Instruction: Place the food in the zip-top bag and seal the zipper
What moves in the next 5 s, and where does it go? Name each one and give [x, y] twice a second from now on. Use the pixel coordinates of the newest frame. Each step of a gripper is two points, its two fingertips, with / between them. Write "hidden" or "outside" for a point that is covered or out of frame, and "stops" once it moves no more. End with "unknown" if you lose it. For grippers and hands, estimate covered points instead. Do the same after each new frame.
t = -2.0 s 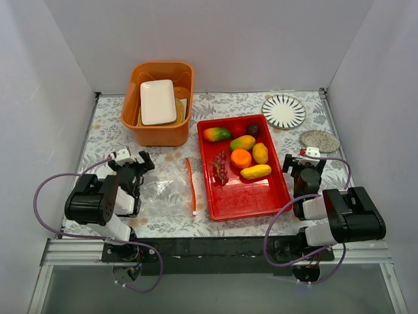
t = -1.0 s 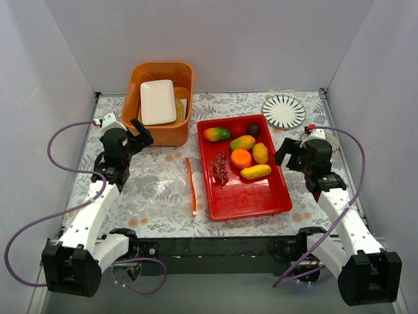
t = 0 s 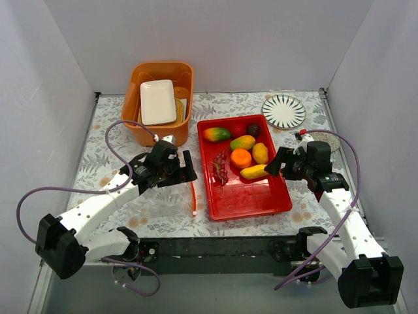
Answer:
clear zip-top bag with orange zipper: [160, 190] [160, 190] [160, 190] [161, 190] [162, 188] [161, 183] [161, 183] [161, 183] [160, 183] [157, 181] [151, 182]
robot's left gripper: [174, 181]/[196, 176] [182, 181]/[195, 178] [185, 182]/[197, 179] [187, 184]/[192, 184] [187, 177]/[189, 177] [185, 172]/[187, 172] [186, 174]/[187, 174] [184, 173]/[185, 173] [174, 173]/[176, 173] [156, 173]/[157, 173] [159, 174]/[161, 174]
robot's right gripper: [265, 168]/[280, 170] [266, 169]/[279, 171] [267, 169]/[279, 170] [267, 169]/[279, 171] [264, 170]/[274, 171] [232, 174]/[239, 173] [198, 171]/[205, 169] [189, 172]/[195, 170] [190, 173]/[190, 173] [192, 171]/[192, 171] [185, 168]/[192, 167]

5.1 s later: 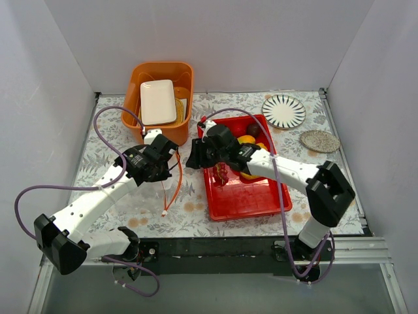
clear zip-top bag with orange zipper: [150, 183] [153, 181] [157, 181] [159, 181] [159, 181] [159, 181] [159, 181] [160, 181] [161, 182] stops
bunch of red grapes: [220, 169] [220, 169] [220, 169] [220, 169] [220, 169] [221, 168] [222, 167] [215, 168] [204, 172] [196, 177] [188, 176]
robot's left gripper: [160, 175]/[162, 174] [166, 173]/[167, 173] [170, 170]/[171, 170] [172, 171]/[174, 171] [174, 171]/[176, 171] [174, 171]/[176, 170] [174, 171]/[176, 171] [175, 171]/[176, 171] stops
robot's right gripper: [187, 164]/[194, 163] [209, 162]/[223, 160] [220, 166]/[240, 163] [221, 169]/[239, 166] [213, 170]/[230, 167] [218, 172]/[224, 171] [222, 169]/[225, 169] [219, 167]/[222, 167] [202, 176]/[204, 175] [192, 181]/[194, 181] [182, 174]/[185, 174]

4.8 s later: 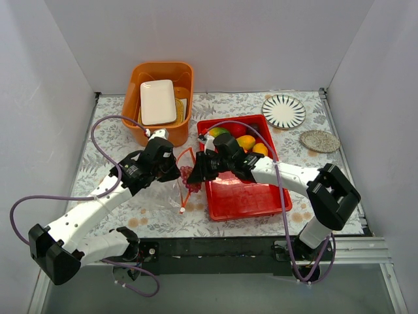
clear zip-top bag with orange zipper: [163, 182] [165, 181] [165, 179] [164, 178] [163, 177] [163, 177] [163, 176] [168, 173] [169, 164] [156, 164] [154, 186]
bunch of red grapes: [190, 179] [185, 170] [187, 175] [163, 187] [157, 190] [157, 190] [157, 191] [164, 188] [170, 176] [160, 177] [144, 202]
robot's left gripper: [178, 172]/[180, 172] [179, 173]/[180, 172] [177, 169]/[179, 168] [175, 168]/[177, 167] [172, 167]/[174, 167] [171, 167]/[172, 167] [170, 166]/[171, 166] [168, 165]/[170, 165] [159, 156]/[160, 155] [142, 156]/[144, 155] [149, 173]/[150, 172]
robot's right gripper: [187, 181]/[189, 180] [180, 169]/[182, 169] [182, 177]/[186, 176] [177, 181]/[189, 176] [191, 169]/[205, 166] [188, 181]/[200, 178] [191, 183]/[191, 183] [192, 177]/[192, 177] [184, 166]/[184, 166] [163, 172]/[163, 172] [172, 189]/[172, 189]

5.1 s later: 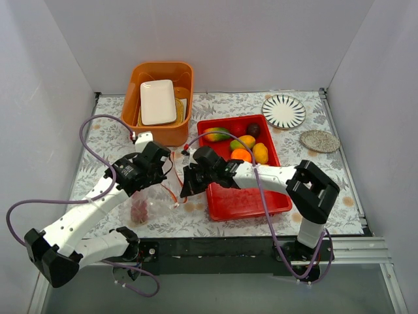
clear zip-top bag with orange zipper: [153, 192] [160, 187] [163, 185] stops
bunch of red grapes: [139, 209] [144, 205] [147, 204] stops
yellow corn cob: hidden hidden hidden hidden [255, 171] [254, 174] [249, 180] [241, 185] [240, 184] [239, 183] [237, 182]
orange fruit: [240, 158] [240, 158] [240, 158] [240, 158] [240, 158] [240, 160] [237, 160] [232, 159] stops
robot's left gripper: [156, 175]/[157, 174] [170, 167]/[172, 167] [175, 166]/[177, 166] [177, 168]/[178, 168] [177, 169]/[178, 168] stops
robot's right gripper: [181, 195]/[181, 195] [187, 183]/[191, 181] [215, 166]/[235, 164] [246, 170]/[265, 177] [248, 170]/[265, 180] [247, 174]/[259, 179] [240, 185]/[251, 187] [235, 190]/[253, 189] [235, 187]/[249, 186] [235, 187]/[245, 186] [235, 186]/[244, 185]

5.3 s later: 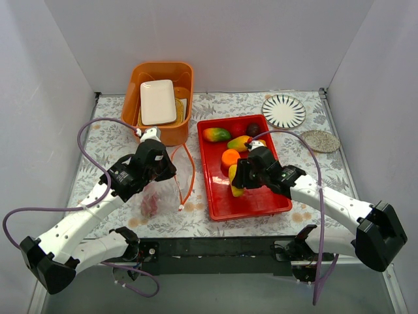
yellow corn cob: [236, 181] [215, 174] [200, 177] [192, 174] [188, 170] [182, 173] [162, 193] [164, 194] stops
robot's left gripper: [174, 168]/[175, 168] [174, 171]/[176, 170] [176, 171]/[178, 170] [178, 172]/[180, 172] [178, 170]/[179, 169] [177, 169]/[179, 169] [176, 169]/[178, 168] [176, 168]/[177, 167] [175, 170]/[185, 167] [190, 176]/[201, 174] [194, 181]/[204, 179]
robot's right gripper: [233, 183]/[242, 182] [214, 175]/[221, 174] [198, 180]/[205, 178] [188, 176]/[195, 174] [186, 172]/[194, 171] [184, 170]/[195, 169] [193, 168]/[206, 166] [223, 165]/[239, 167] [228, 165]/[246, 166] [229, 167]/[247, 168] [228, 169]/[246, 170]

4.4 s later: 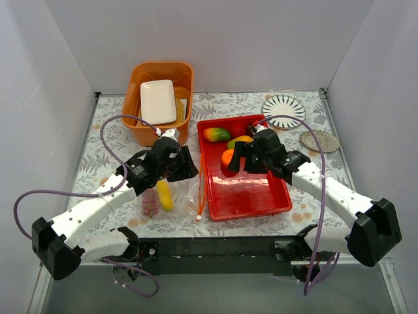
robot's left gripper: [186, 174]/[197, 171] [194, 180]/[205, 179] [194, 182]/[202, 181] [197, 182]/[205, 181] [200, 180]/[201, 180] [195, 180]/[196, 180] [191, 177]/[192, 177] [187, 177]/[188, 177] stops
robot's right gripper: [229, 167]/[247, 168] [228, 169]/[246, 170] [228, 169]/[246, 170] [227, 170]/[245, 171] [228, 171]/[245, 172] [229, 173]/[246, 174] [228, 174]/[245, 175] [228, 162]/[245, 164] [231, 152]/[248, 156] [227, 157]/[242, 161] [223, 159]/[238, 163]

